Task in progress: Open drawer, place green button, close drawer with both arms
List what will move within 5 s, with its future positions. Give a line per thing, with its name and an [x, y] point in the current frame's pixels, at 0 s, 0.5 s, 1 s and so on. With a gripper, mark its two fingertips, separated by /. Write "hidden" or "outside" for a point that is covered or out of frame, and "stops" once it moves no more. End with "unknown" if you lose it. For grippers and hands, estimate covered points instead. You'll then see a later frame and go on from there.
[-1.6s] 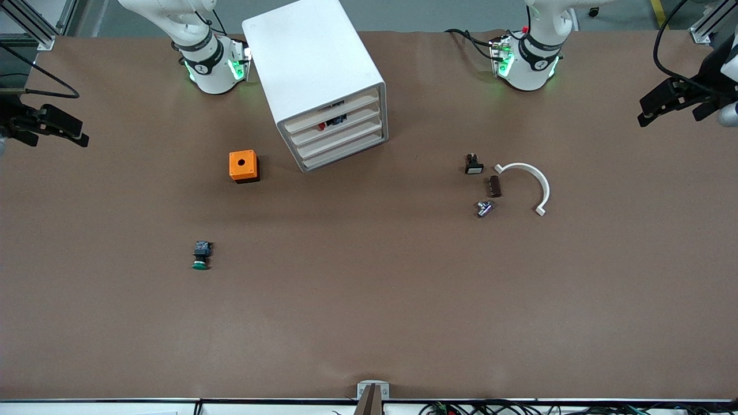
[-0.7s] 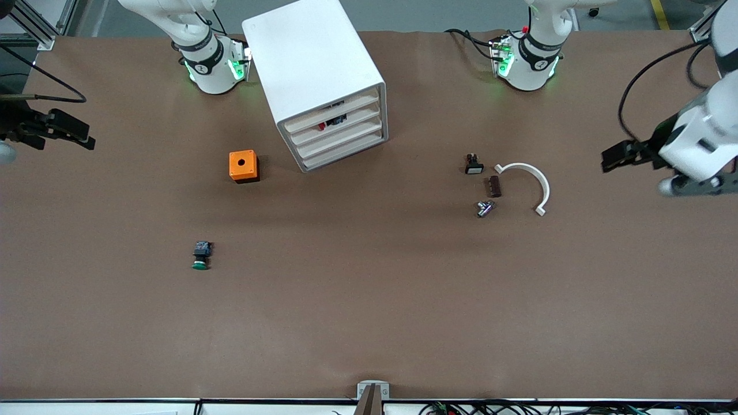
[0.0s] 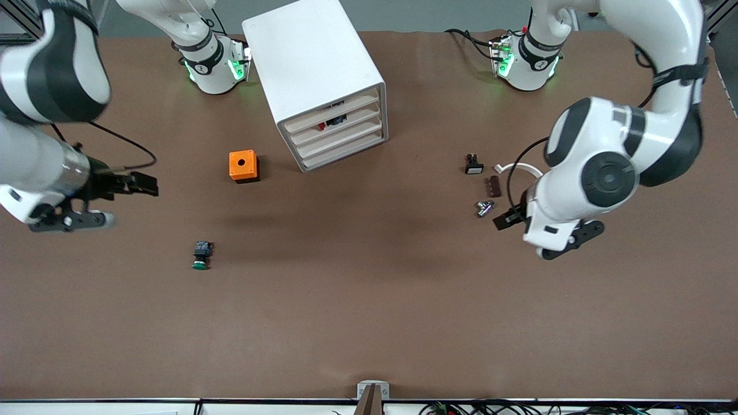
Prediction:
green push button: [202, 255] [202, 255] [202, 255] [202, 255] [202, 255] [201, 255] [199, 255] [196, 256] [199, 253] [236, 223] [273, 194]
white drawer: [330, 124] [330, 124] [330, 124] [330, 124] [330, 124] [330, 124] [331, 126] [332, 128] [334, 132] [341, 143] [348, 154]
robot's left gripper: [502, 221]/[536, 202] [456, 231]/[477, 204] [420, 216]/[427, 185] [391, 200]/[393, 171] [359, 172]/[355, 153] [349, 142]/[345, 131] [350, 137]/[348, 129] [350, 134]/[349, 131] [360, 156]/[359, 153] [373, 178]/[372, 175] [379, 195]/[377, 182]
robot's right gripper: [113, 196]/[154, 192] [148, 244]/[184, 241] [171, 252]/[203, 253] [181, 249]/[211, 252] [185, 247]/[213, 251] [195, 249]/[208, 251] [195, 249]/[208, 251] [195, 253]/[207, 255] [189, 246]/[202, 247] [199, 215]/[215, 219] [262, 181]/[277, 189]

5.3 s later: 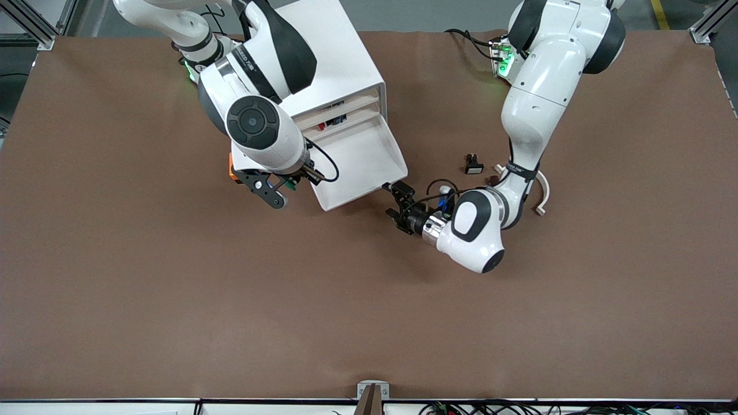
green push button: [295, 176] [311, 175] [326, 174] [340, 174] [344, 176] [347, 176] [348, 176] [348, 175] [339, 159] hidden hidden
white drawer: [352, 160] [352, 160] [352, 160] [352, 160] [352, 160] [352, 160] [352, 160] [352, 160] [342, 145] [333, 130] [330, 124]
robot's left gripper: [387, 209]/[384, 186] [428, 240]/[421, 212] [475, 259]/[470, 226] [464, 256]/[468, 222] [446, 251]/[461, 221] [430, 247]/[452, 223] [394, 235]/[418, 215] [369, 209]/[395, 193] [354, 187]/[380, 174] [341, 164]/[367, 153] [334, 154]/[359, 141]
robot's right gripper: [297, 162]/[310, 173] [326, 166]/[335, 178] [337, 164]/[345, 175] [344, 163]/[351, 174] [346, 166]/[354, 177] [347, 162]/[357, 178] [338, 151]/[355, 178] [277, 145]/[299, 178] [205, 147]/[237, 169] [139, 160]/[177, 170] [101, 161]/[141, 166]

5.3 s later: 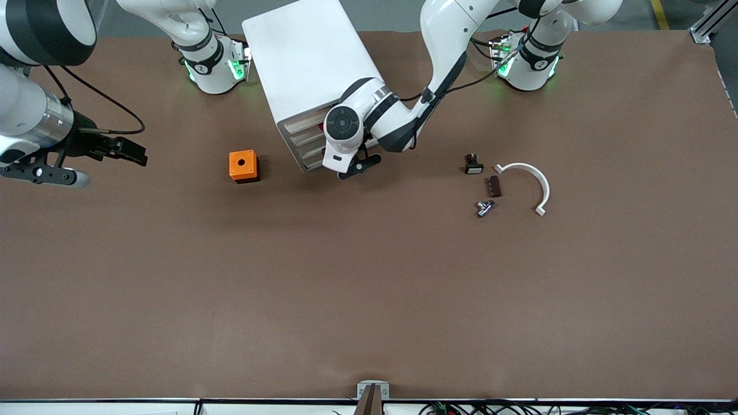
robot's left gripper: [334, 153]/[360, 141] [350, 187]/[375, 171] [407, 237]/[434, 216] [488, 243]/[518, 219] [576, 210]/[611, 187] [630, 178]/[673, 166] [642, 148]/[688, 141] [640, 137]/[686, 130] [639, 134]/[686, 127] [632, 132]/[681, 129] [627, 129]/[679, 126]
robot's right gripper: [103, 157]/[143, 162] [72, 153]/[115, 155] [40, 138]/[87, 141] [37, 137]/[85, 139] [30, 131]/[78, 134] stops

